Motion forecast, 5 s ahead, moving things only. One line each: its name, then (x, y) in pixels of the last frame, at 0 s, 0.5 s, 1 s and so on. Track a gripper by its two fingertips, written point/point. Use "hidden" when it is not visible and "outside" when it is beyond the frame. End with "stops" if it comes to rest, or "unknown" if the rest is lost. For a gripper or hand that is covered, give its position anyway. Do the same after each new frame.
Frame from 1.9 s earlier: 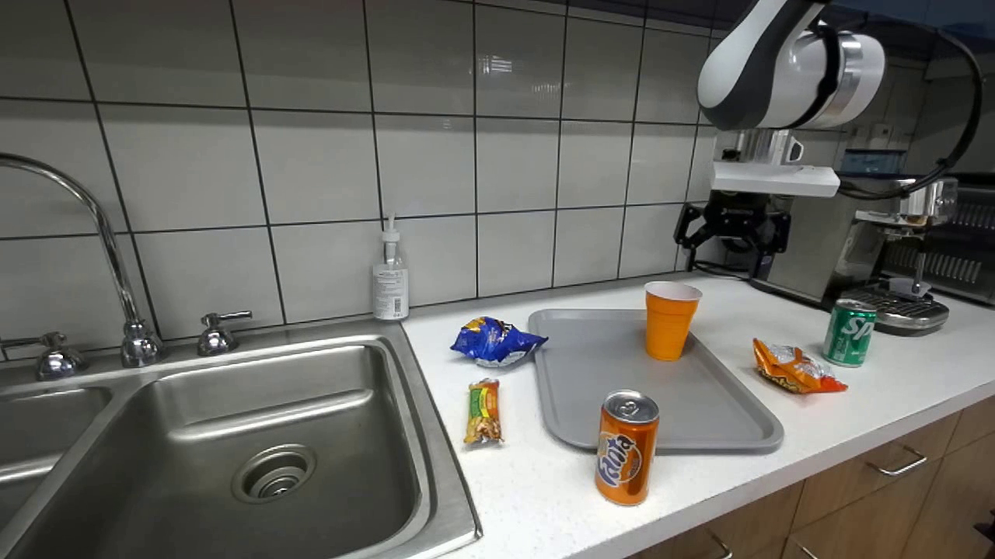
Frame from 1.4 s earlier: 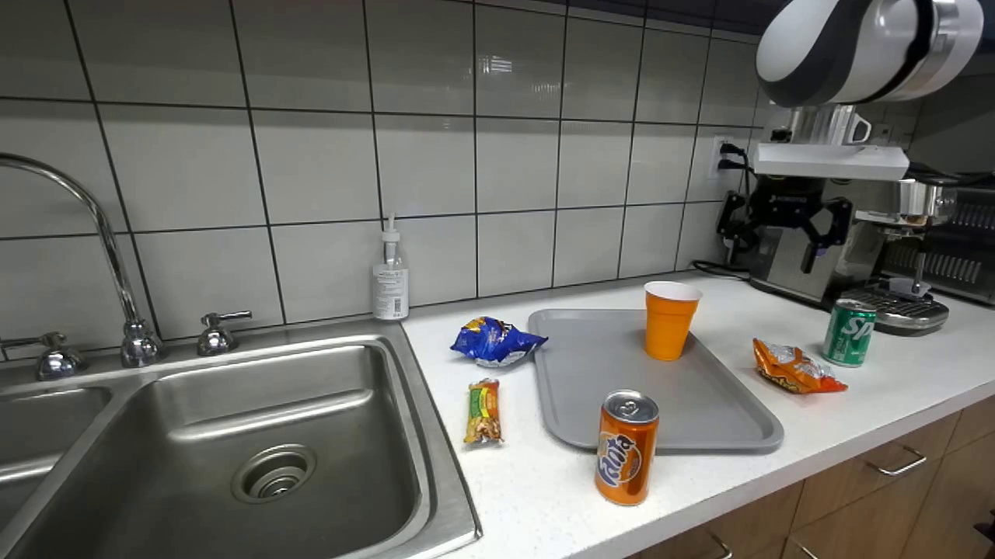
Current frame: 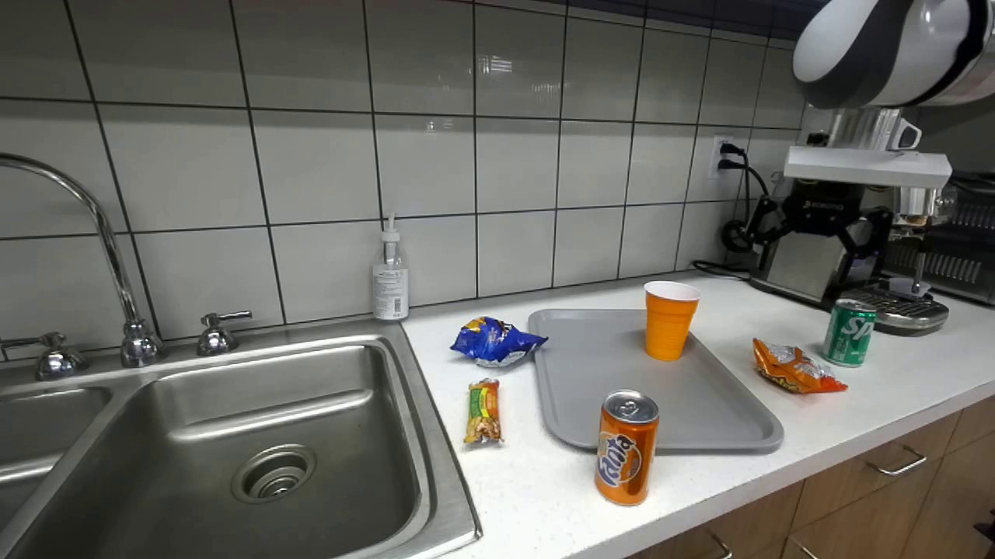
orange chip bag: (796, 368) (796, 368) (796, 368) (796, 368) (796, 368) (796, 368) (799, 369) (807, 370) (801, 366) (794, 363) (779, 357)
gripper: (837, 281)/(764, 270) (842, 297)/(769, 285) (852, 315)/(779, 302) (856, 336)/(783, 322) (861, 353)/(788, 341) (858, 362)/(787, 351) (851, 365)/(787, 355) (826, 366)/(802, 363) (812, 362)/(811, 362) (801, 355)/(800, 355) (785, 349)/(785, 349)

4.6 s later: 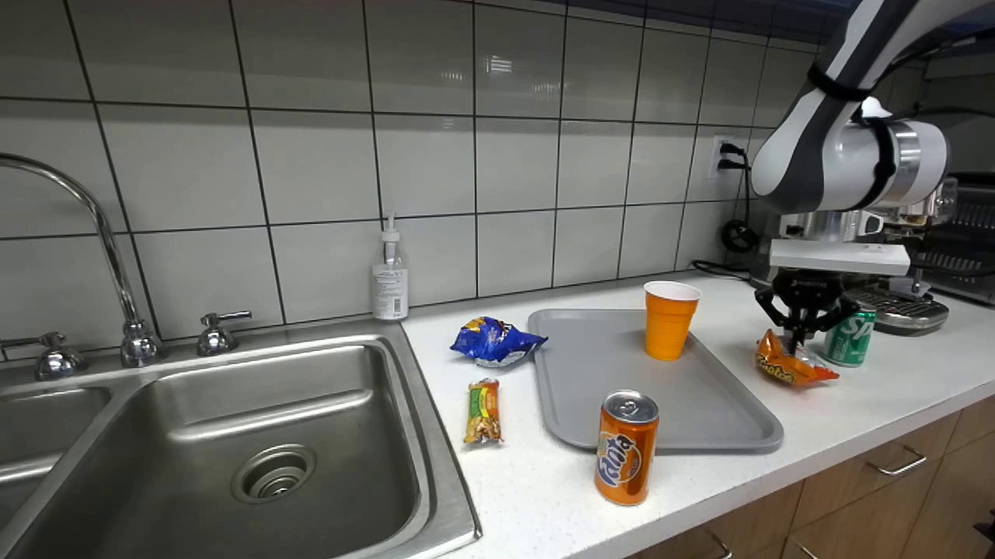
orange chip bag: (793, 362) (775, 357) (756, 356) (734, 358) (717, 366) (711, 377) stops
gripper: (797, 353)/(796, 353) (782, 349)/(782, 349) (762, 347)/(761, 347) (739, 348)/(738, 348) (722, 353)/(722, 353) (728, 355)/(705, 354) (742, 346)/(685, 346) (732, 337)/(671, 339) (709, 336)/(648, 339) (690, 338)/(631, 343) (673, 338)/(616, 343)

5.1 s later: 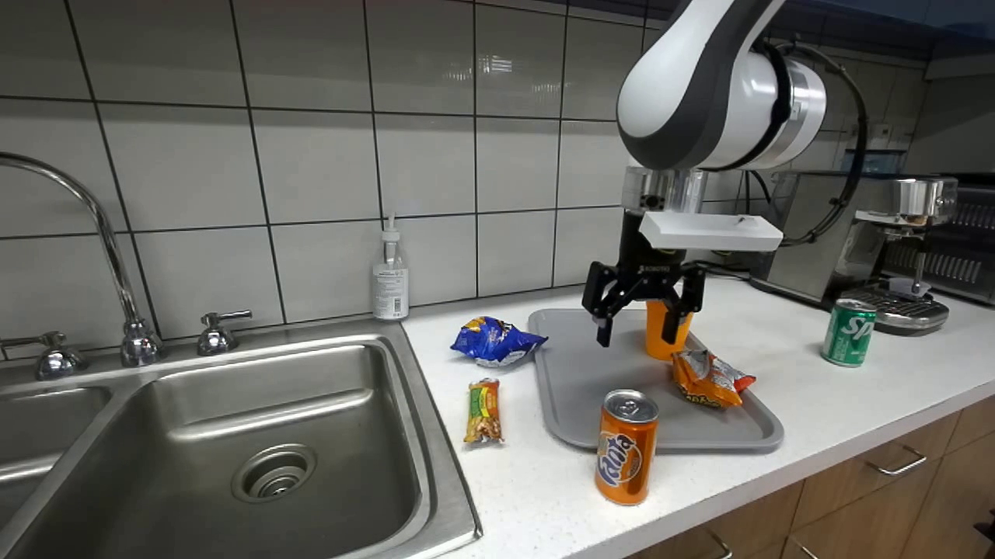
gripper: (665, 340)/(607, 345) (638, 351)/(579, 357) (628, 363)/(570, 377) (621, 377)/(564, 396) (621, 383)/(565, 404) (629, 393)/(573, 416) (637, 402)/(581, 428) (647, 404)/(590, 431) (656, 405)/(599, 434) (651, 420)/(612, 441) (651, 419)/(612, 439)

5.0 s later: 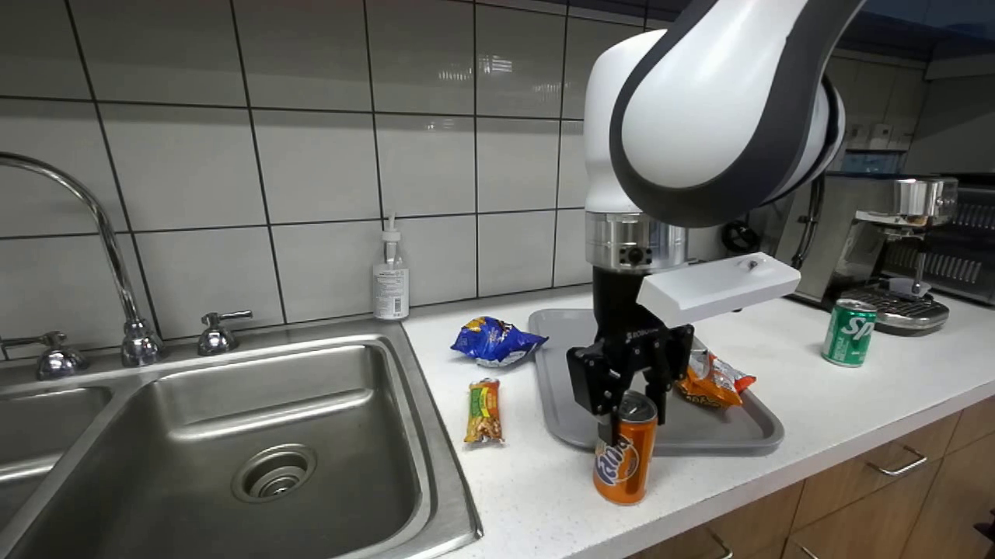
orange Fanta can: (625, 447) (614, 416) (605, 384) (613, 354) (614, 339) (604, 333) (591, 330) (585, 329) stops
gripper: (651, 419)/(612, 439) (640, 391)/(599, 407) (632, 361)/(589, 373) (638, 334)/(596, 342) (641, 323)/(599, 328) (629, 323)/(590, 325) (614, 323)/(577, 323) (603, 317)/(567, 314) (604, 318)/(568, 314) (612, 311)/(560, 305) (602, 307)/(548, 301)

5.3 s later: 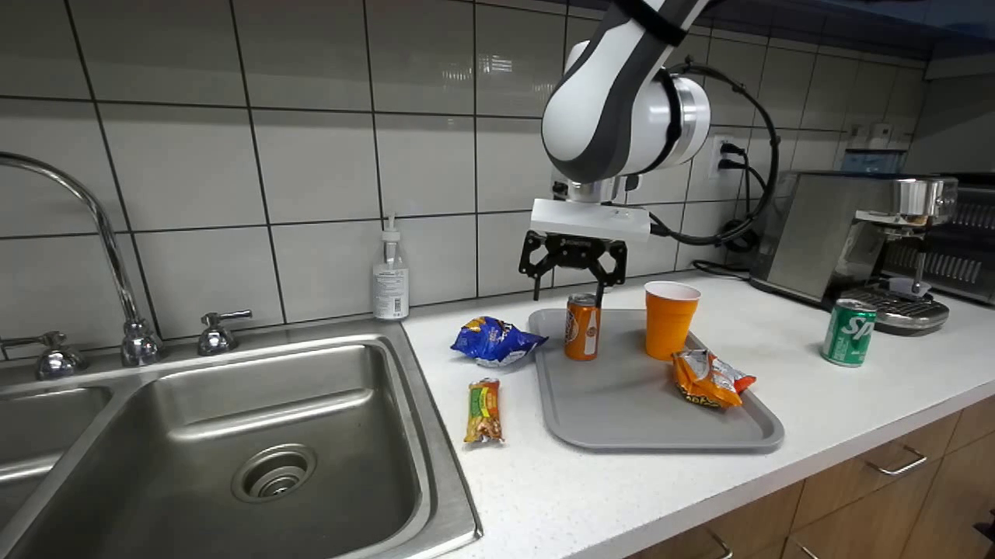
wrapped granola bar: (483, 411) (483, 411) (483, 411) (483, 411) (483, 411) (483, 411) (483, 411) (482, 411) (479, 404) (477, 387) (499, 371)
gripper: (595, 304)/(539, 299) (588, 307)/(529, 301) (572, 321)/(509, 316) (558, 343)/(493, 339) (547, 367)/(482, 365) (530, 378)/(466, 379) (516, 391)/(453, 394) (504, 401)/(458, 403) (494, 403)/(466, 404) (490, 380)/(463, 380) (510, 362)/(483, 362)

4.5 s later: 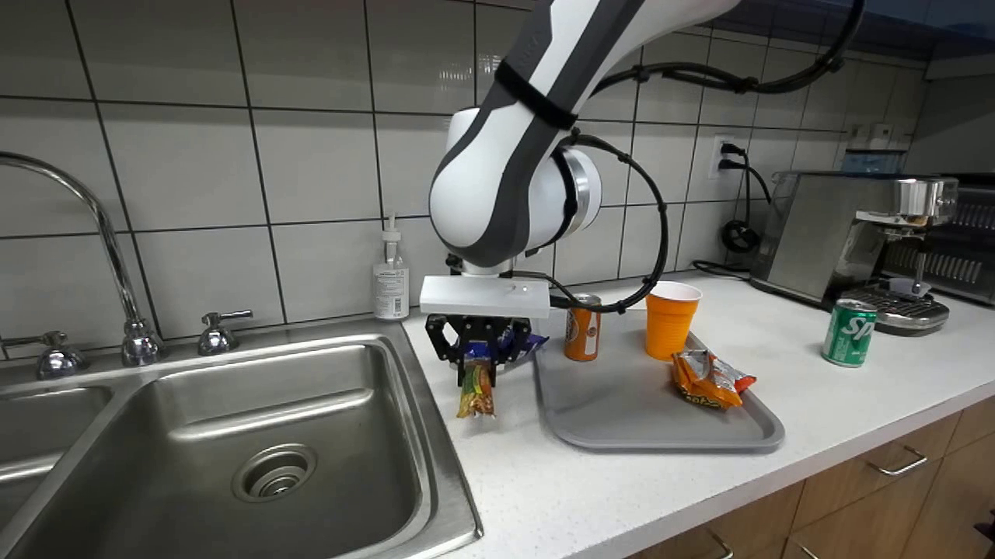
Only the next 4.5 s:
wrapped granola bar: (476, 388) (498, 372) (531, 364) (566, 362) (595, 364) (616, 369) (627, 379) (630, 393) stops
gripper: (490, 382)/(463, 382) (508, 363)/(481, 363) (543, 358)/(516, 358) (576, 355)/(549, 355) (609, 357)/(581, 357) (631, 362)/(603, 361) (641, 376)/(613, 375) (647, 382)/(613, 381) (657, 368)/(595, 366) (654, 347)/(593, 349)

